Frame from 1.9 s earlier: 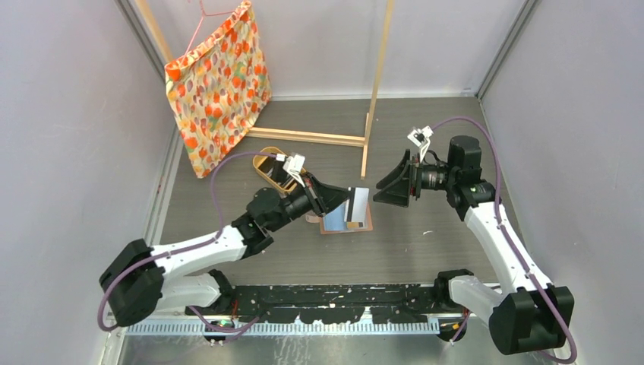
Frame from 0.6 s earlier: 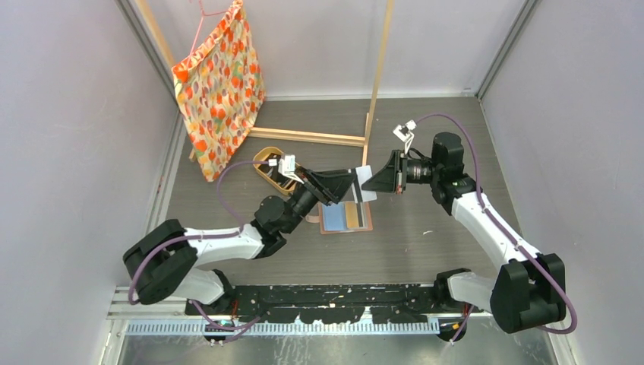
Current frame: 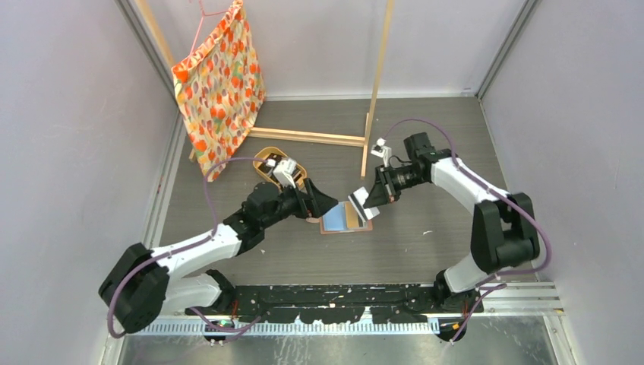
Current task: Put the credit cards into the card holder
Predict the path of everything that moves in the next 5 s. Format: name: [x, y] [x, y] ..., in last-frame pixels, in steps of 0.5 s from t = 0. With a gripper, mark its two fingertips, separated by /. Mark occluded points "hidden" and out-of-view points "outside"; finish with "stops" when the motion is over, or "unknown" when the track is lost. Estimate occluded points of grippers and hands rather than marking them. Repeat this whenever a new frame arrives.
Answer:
silver card with black stripe: [363, 205] [359, 214] [356, 216] [356, 215] [357, 214] [357, 213] [354, 213] stops
robot's left gripper: [319, 199]/[336, 200] [313, 212]/[327, 208] [316, 214]/[329, 208] [321, 213]/[330, 209] [330, 215]/[332, 214] [331, 215]/[332, 214] [331, 215]/[332, 215] [331, 215]/[332, 215] [331, 215]/[333, 214] [329, 217]/[332, 215] [328, 207]/[332, 206]
robot's right gripper: [364, 207]/[364, 207] [360, 215]/[360, 215] [357, 218]/[357, 218] [357, 217]/[357, 217] [357, 215]/[357, 215] [358, 214]/[358, 214] [355, 215]/[355, 215] [352, 214]/[352, 214] [349, 214]/[350, 214] [345, 217]/[347, 217] [344, 217]/[349, 218]

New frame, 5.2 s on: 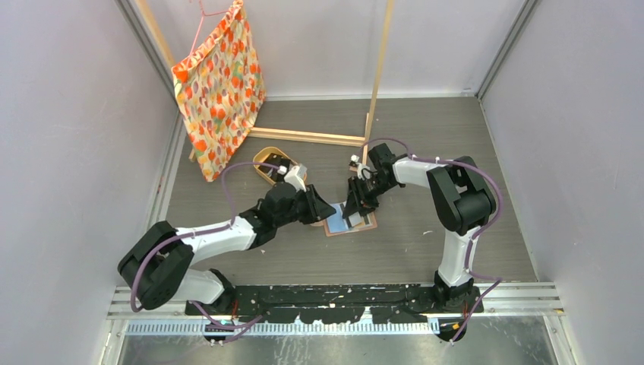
robot's left gripper: [331, 211]/[335, 211] [359, 219]/[364, 219] [364, 220]/[369, 220] [368, 215]/[374, 216] [363, 218]/[369, 218] [359, 218]/[364, 218] [354, 217]/[360, 217] [353, 214]/[359, 214] [364, 213]/[368, 213] [354, 205]/[358, 206] [330, 211]/[336, 212]

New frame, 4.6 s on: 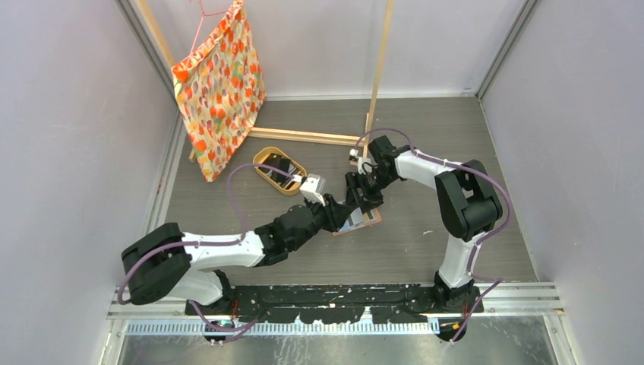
robot's left gripper: [346, 206]/[351, 207] [326, 210]/[331, 211] [321, 214]/[326, 213] [322, 214]/[326, 214] [322, 218]/[328, 217] [323, 219]/[328, 217] [324, 218]/[329, 217] [325, 218]/[328, 217] [332, 217]/[333, 217] stops
robot's right gripper: [345, 214]/[358, 213] [344, 217]/[357, 214] [342, 220]/[356, 214] [343, 218]/[358, 211] [338, 219]/[351, 214] [332, 218]/[345, 214] stops

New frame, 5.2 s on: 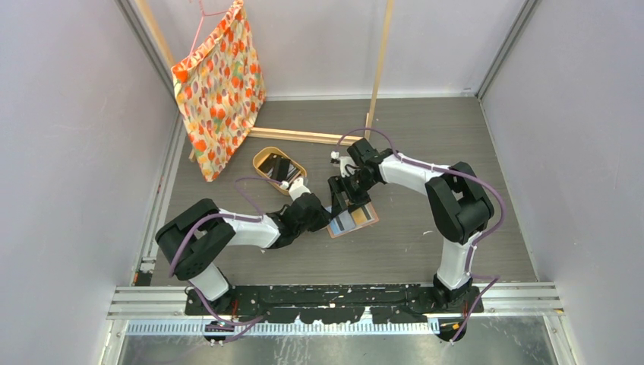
robot's left gripper: [330, 215]/[331, 215] [330, 216]/[333, 214] [331, 216]/[333, 215] [331, 211]/[338, 210] [323, 222]/[336, 219] [329, 222]/[338, 220] [330, 222]/[339, 220] stops
robot's right gripper: [334, 216]/[349, 211] [331, 217]/[345, 214] [335, 213]/[348, 207] [362, 203]/[363, 202] [373, 206]/[374, 206] [369, 208]/[370, 208] [372, 205]/[372, 205] [366, 204]/[368, 202] [364, 212]/[366, 211] stops

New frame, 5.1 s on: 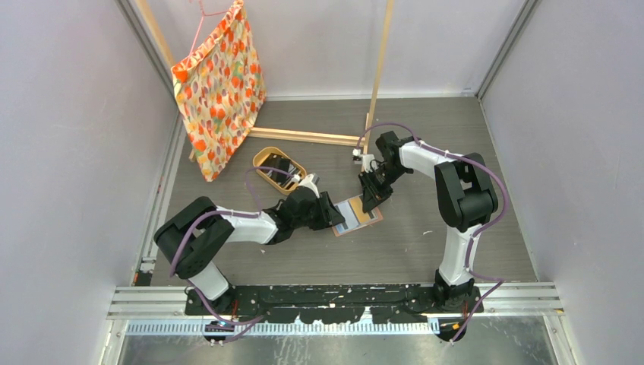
robot's left gripper: [335, 220]/[343, 218] [336, 220]/[344, 218] [338, 217]/[346, 215] [343, 210]/[349, 208] [348, 209]/[353, 207] [351, 206]/[355, 204] [354, 204]/[359, 203] [365, 200]/[370, 198] [345, 178]/[350, 177] [300, 148]/[315, 148] [279, 133]/[293, 130]
robot's right gripper: [364, 211]/[366, 211] [364, 211]/[366, 211] [363, 209]/[365, 209] [363, 207]/[365, 206] [363, 206]/[366, 205] [364, 205]/[366, 204] [366, 203]/[368, 202] [373, 193]/[375, 192] [366, 196]/[368, 195] [371, 209]/[373, 209] [374, 202]/[376, 201]

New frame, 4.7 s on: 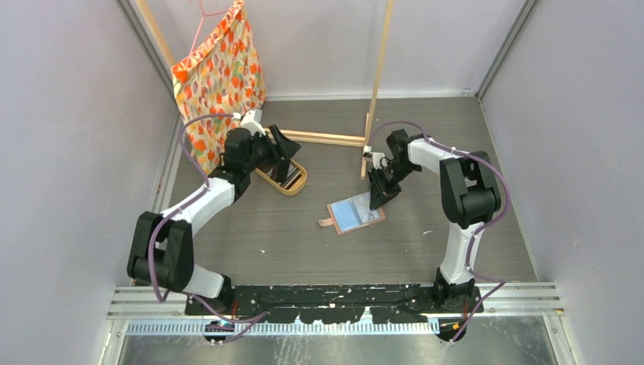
black card: [282, 169] [282, 169] [282, 169] [282, 169] [282, 169] [280, 171] [279, 171] [290, 165] [325, 178] [342, 183] [345, 179]
robot's left gripper: [287, 149]/[300, 146] [270, 127]/[288, 126] [266, 162]/[290, 168] [270, 163]/[293, 170] [272, 164]/[293, 171] [276, 163]/[292, 168] [278, 163]/[291, 167] [282, 148]/[296, 151] [316, 174]/[325, 170] [341, 176]/[352, 170] [341, 176]/[352, 169]
robot's right gripper: [372, 208]/[374, 208] [374, 198]/[377, 196] [375, 199]/[377, 198] [375, 200]/[377, 199] [375, 200]/[377, 199] [375, 200]/[377, 199] [375, 200]/[377, 199] [372, 195]/[375, 194] [362, 184]/[368, 180] [358, 182]/[366, 179] [356, 189]/[357, 188]

